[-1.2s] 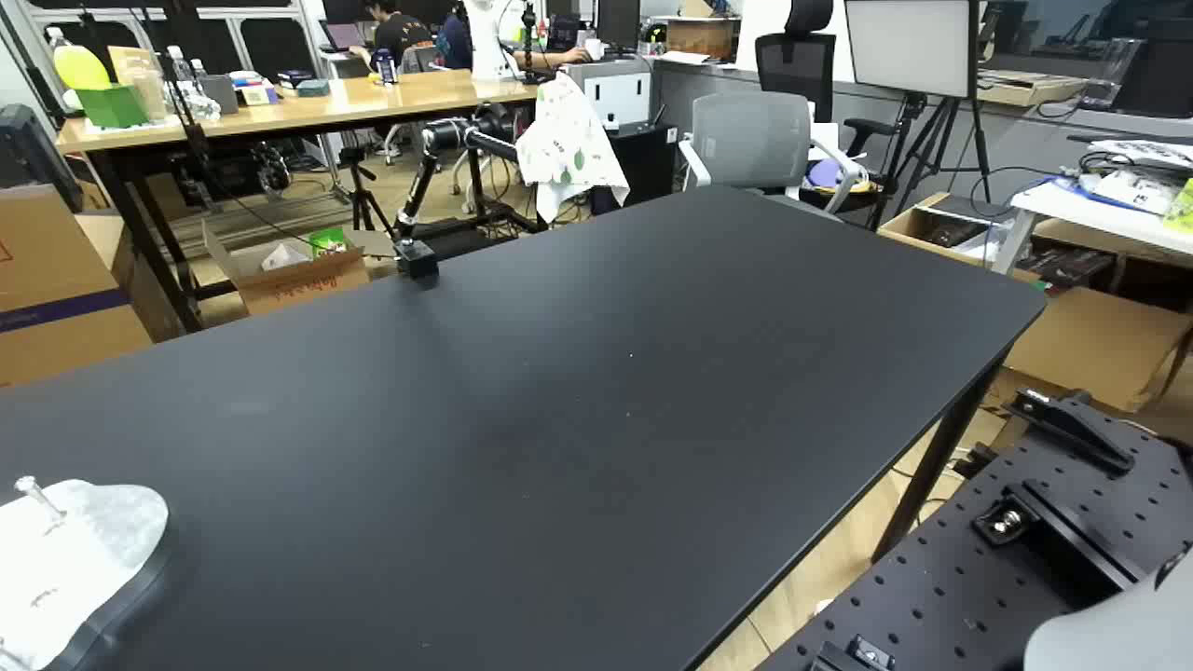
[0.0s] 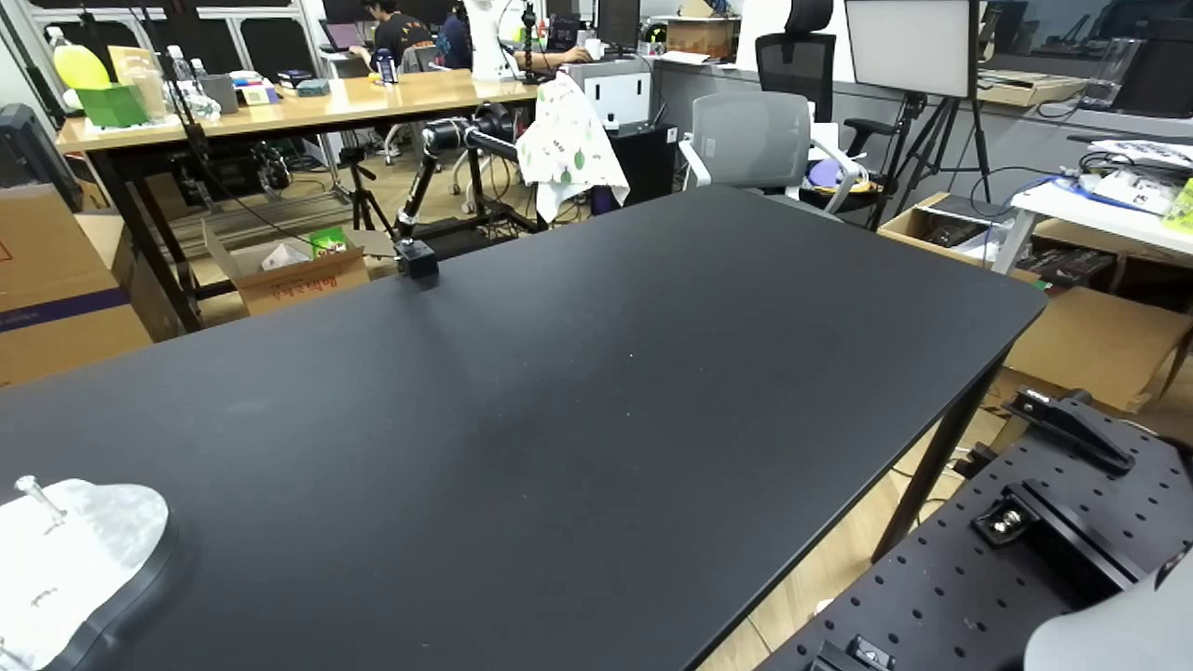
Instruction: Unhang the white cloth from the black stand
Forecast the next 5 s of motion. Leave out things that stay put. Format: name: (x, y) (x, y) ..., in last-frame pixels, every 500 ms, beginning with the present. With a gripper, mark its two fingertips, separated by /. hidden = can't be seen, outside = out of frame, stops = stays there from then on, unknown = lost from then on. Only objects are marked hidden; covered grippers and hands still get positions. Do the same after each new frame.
white patterned cloth: (569, 149) (569, 149) (569, 149) (569, 149) (569, 149) (569, 149) (569, 150) (564, 152) (540, 170) (514, 230) (527, 307)
gripper: outside outside (644, 3)/(585, 13) (617, 38)/(563, 49) (612, 50)/(556, 59) (606, 69)/(559, 90) (576, 119)/(544, 136) (543, 126)/(533, 130) (510, 135)/(508, 136) (487, 205)/(484, 206) (505, 290)/(502, 291)

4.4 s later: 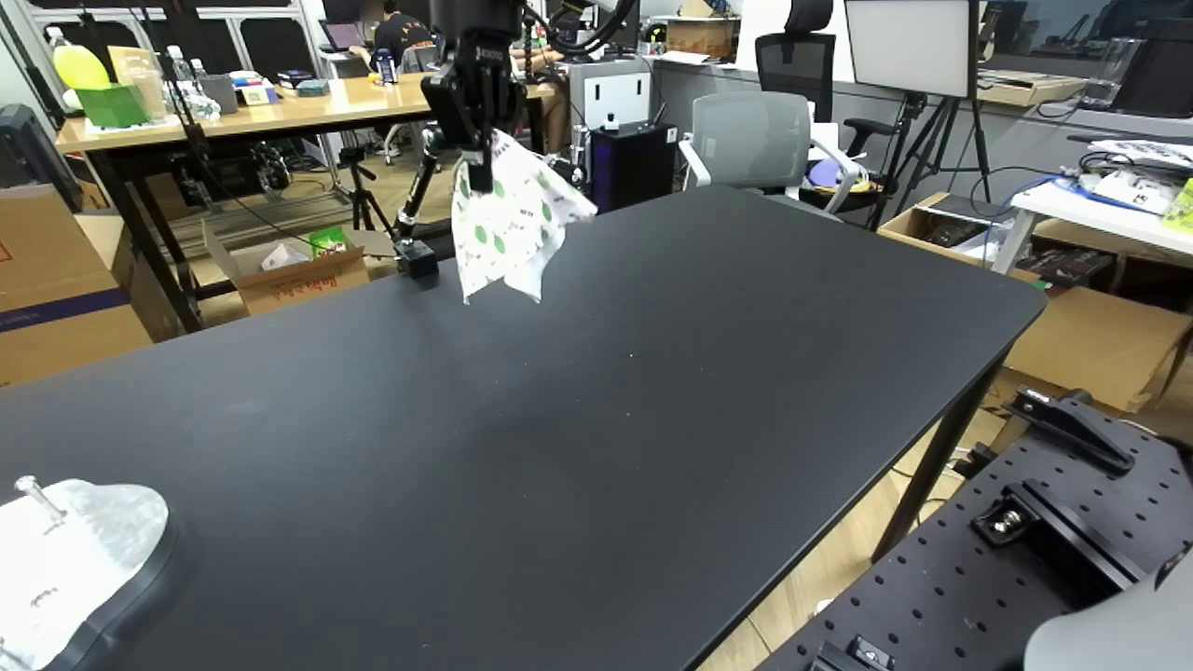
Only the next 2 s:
white patterned cloth: (511, 214) (525, 292) (534, 350) stops
gripper: (485, 188)/(483, 188) (501, 275)/(498, 277) (526, 308)/(509, 321) (522, 292)/(477, 326) (483, 294)/(422, 334)

